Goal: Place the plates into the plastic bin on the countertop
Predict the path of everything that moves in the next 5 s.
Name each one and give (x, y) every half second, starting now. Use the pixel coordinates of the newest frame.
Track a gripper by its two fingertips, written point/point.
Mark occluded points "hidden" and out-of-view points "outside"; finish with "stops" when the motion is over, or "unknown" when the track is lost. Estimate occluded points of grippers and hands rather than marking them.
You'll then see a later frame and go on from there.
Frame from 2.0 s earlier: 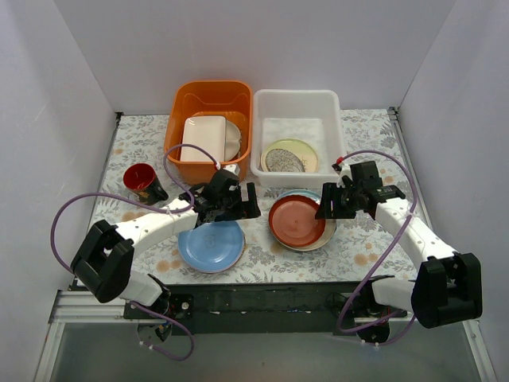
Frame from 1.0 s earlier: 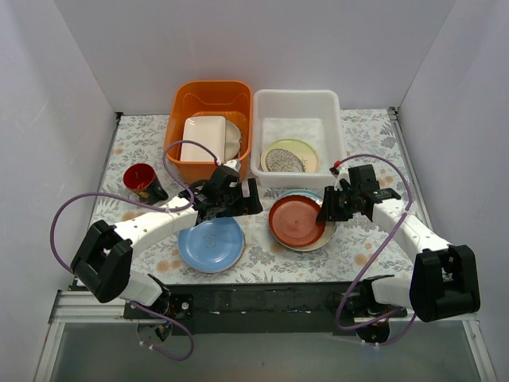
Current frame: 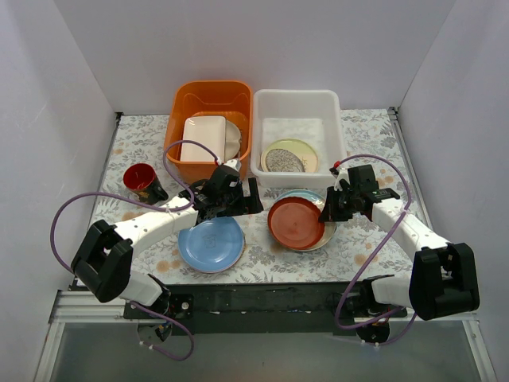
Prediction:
red plate: (296, 223) (296, 223) (296, 221) (296, 214) (295, 202) (294, 192) (293, 176) (291, 162) (292, 150) (295, 143) (295, 141)
robot's right gripper: (319, 219)/(319, 219) (320, 220)/(320, 220) (320, 217)/(320, 217) (320, 210)/(320, 210) (319, 198)/(319, 198) (318, 189)/(318, 189) (318, 174)/(318, 174) (317, 158)/(317, 158) (316, 149)/(316, 149) (321, 143)/(321, 143) (320, 143)/(320, 143)

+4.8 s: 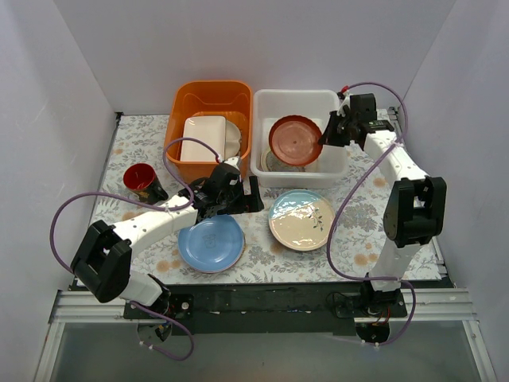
red plate: (296, 141) (294, 142) (293, 146) (292, 151) (291, 156) stops
robot's left gripper: (237, 208)/(263, 206) (237, 209)/(263, 206) (236, 210)/(262, 207) (236, 210)/(262, 207) (236, 210)/(262, 207) (238, 211)/(264, 208) (240, 211)/(266, 208) (243, 214)/(268, 211) (250, 218)/(270, 215) (264, 222)/(276, 220) (276, 219)/(277, 218)
robot's right gripper: (320, 142)/(320, 142) (318, 143)/(318, 143) (317, 148)/(317, 148) (316, 150)/(316, 150) (311, 151)/(318, 152) (305, 145)/(320, 147) (306, 141)/(321, 143) (309, 154)/(325, 155) (313, 175)/(329, 175) (315, 183)/(330, 183) (315, 186)/(331, 186)

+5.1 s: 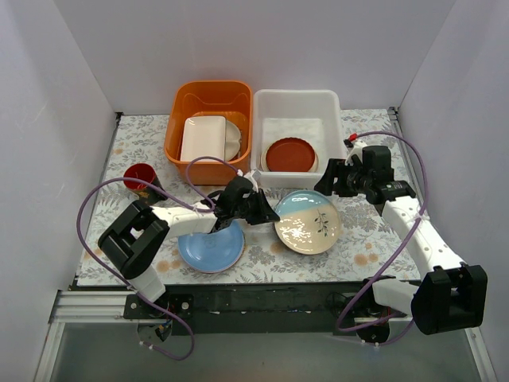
cream and blue plate with leaf sprig: (308, 222) (305, 223) (296, 222) (287, 219) stops
robot's left gripper: (276, 219)/(278, 218) (273, 219)/(275, 219) (264, 220)/(266, 219) (254, 218)/(255, 218) (256, 218)/(258, 217) (258, 217)/(259, 216) (258, 216)/(259, 215) (257, 217)/(258, 216) (256, 218)/(259, 216) (254, 216)/(268, 208) (253, 215)/(268, 207)
robot's right gripper: (315, 187)/(331, 187) (315, 191)/(331, 192) (319, 202)/(334, 203) (316, 208)/(329, 210) (312, 217)/(322, 218) (309, 215)/(317, 217) (310, 213)/(312, 213) stops

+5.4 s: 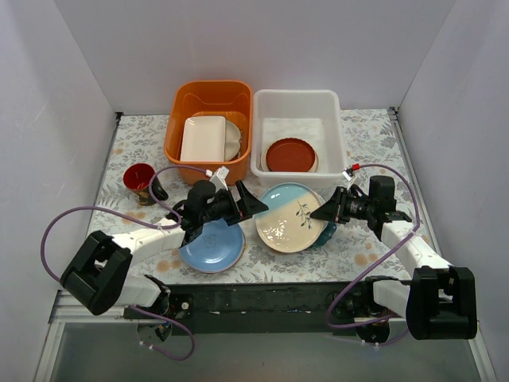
cream and blue plate with leaf sprig: (290, 217) (290, 205) (289, 192) (289, 168) (288, 152) (289, 136) (291, 138) (294, 141) (297, 143) (300, 147) (301, 149)
robot's left gripper: (252, 215)/(268, 207) (244, 209)/(262, 202) (231, 205)/(253, 198) (224, 206)/(247, 199) (219, 209)/(244, 202) (217, 208)/(243, 202) stops
robot's right gripper: (311, 213)/(312, 214) (312, 200)/(313, 201) (311, 188)/(313, 188) (312, 165)/(313, 165) (310, 151)/(311, 151) (310, 137)/(311, 137) (314, 133)/(315, 134) (315, 140)/(316, 141) (316, 143)/(318, 144) (320, 148)/(321, 149) (319, 149)/(321, 150)

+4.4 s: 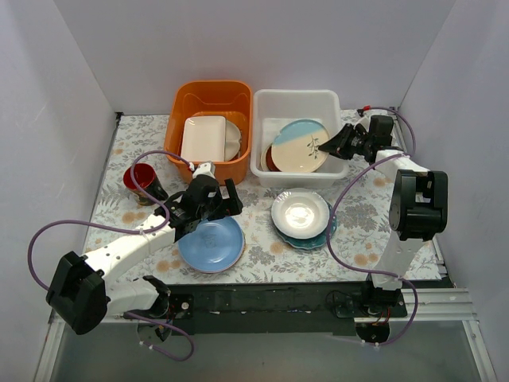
robot's left gripper: (215, 210)/(241, 204) (215, 210)/(241, 204) (215, 210)/(242, 204) (216, 210)/(243, 204) (217, 210)/(243, 205) (220, 211)/(246, 206) (220, 211)/(246, 206) (224, 210)/(250, 206) (231, 211)/(257, 207) stops
robot's right gripper: (320, 147)/(321, 148) (320, 149)/(321, 150) (316, 149)/(323, 153) (320, 144)/(334, 151) (322, 142)/(337, 148) (320, 145)/(335, 151) (321, 148)/(337, 154) (322, 169)/(338, 173) (321, 200)/(334, 203) (321, 213)/(330, 216) (318, 217)/(325, 220)

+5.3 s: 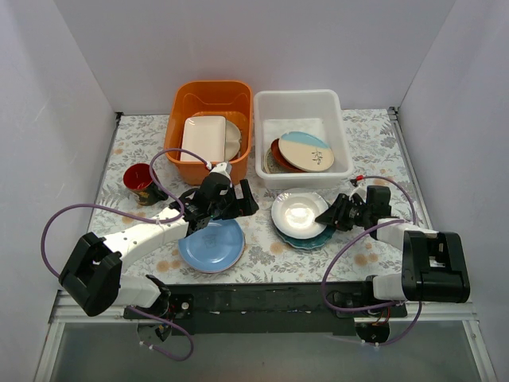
white fluted plate: (301, 213) (297, 215) (298, 215) (299, 218) (300, 219) (300, 212) (300, 205) (301, 195) (301, 171) (301, 155) (301, 149)
robot's right gripper: (316, 219)/(321, 221) (315, 218)/(315, 218) (316, 217)/(316, 218) (317, 220)/(318, 220) (319, 221)/(319, 221) (320, 216)/(320, 216) (320, 209)/(320, 209) (321, 197)/(321, 197) (321, 173)/(321, 173) (321, 158)/(321, 158) (322, 153)/(322, 153)

